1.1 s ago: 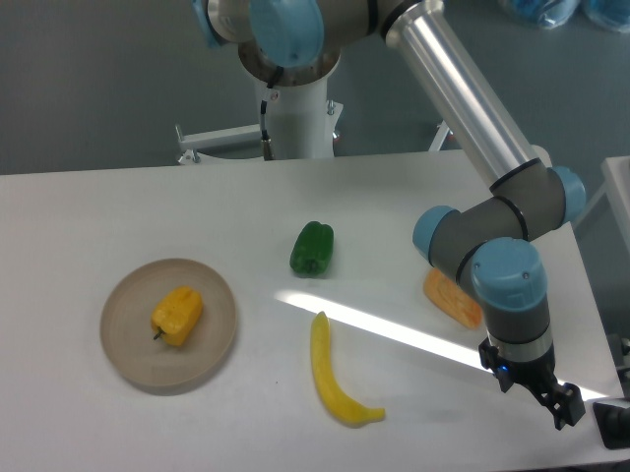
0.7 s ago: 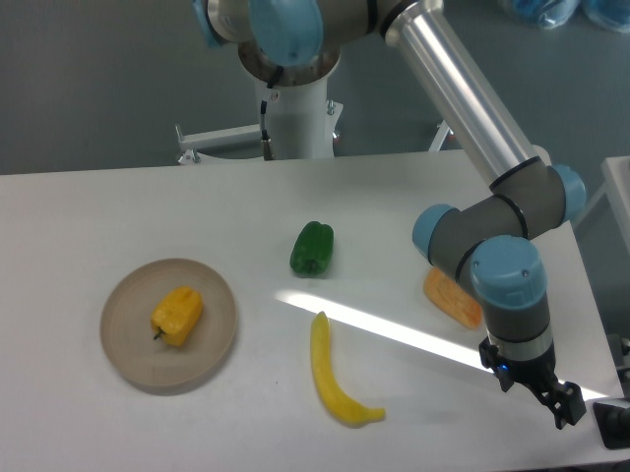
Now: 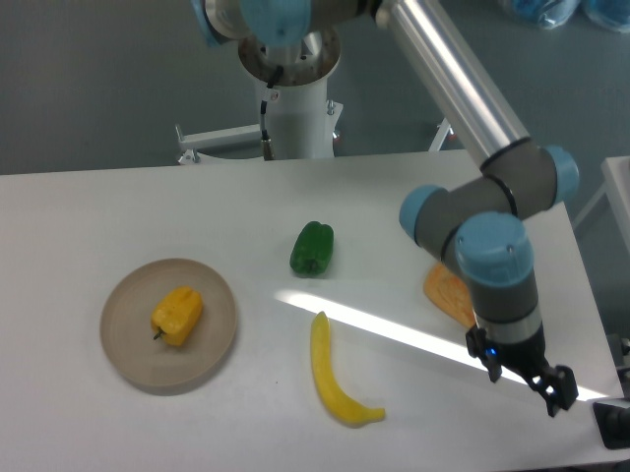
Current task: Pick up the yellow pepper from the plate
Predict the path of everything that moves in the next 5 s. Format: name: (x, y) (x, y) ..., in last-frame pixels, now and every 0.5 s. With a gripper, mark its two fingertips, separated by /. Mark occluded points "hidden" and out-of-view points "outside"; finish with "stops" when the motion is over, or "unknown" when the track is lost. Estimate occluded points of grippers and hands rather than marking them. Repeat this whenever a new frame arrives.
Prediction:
yellow pepper: (177, 316) (177, 316) (177, 316) (177, 316) (177, 316) (177, 316) (177, 316) (176, 316) (171, 316) (183, 313) (207, 310)
gripper: (558, 416)/(502, 384) (517, 333)/(459, 308) (413, 274)/(351, 260) (283, 276)/(227, 261) (239, 301)/(186, 283) (220, 309)/(171, 288) (209, 312)/(162, 289) (196, 313)/(153, 289) (193, 317)/(156, 296) (181, 314)/(164, 304) (214, 309)/(197, 300)

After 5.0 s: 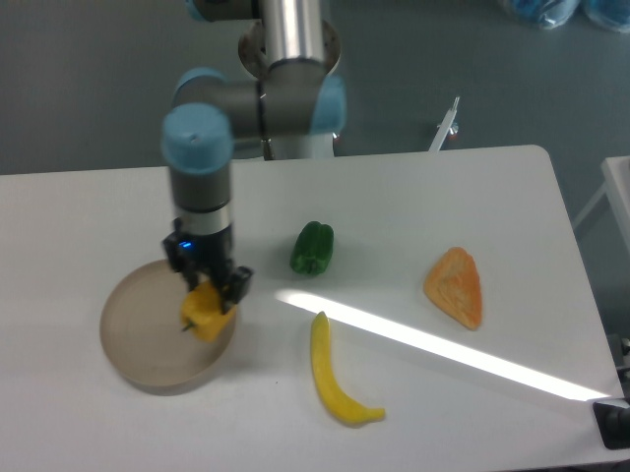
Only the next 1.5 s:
yellow pepper: (207, 310) (325, 286) (409, 289) (435, 300)
gripper: (214, 309)/(197, 300) (346, 284)/(327, 274) (430, 287)/(411, 276) (452, 301)/(432, 290)

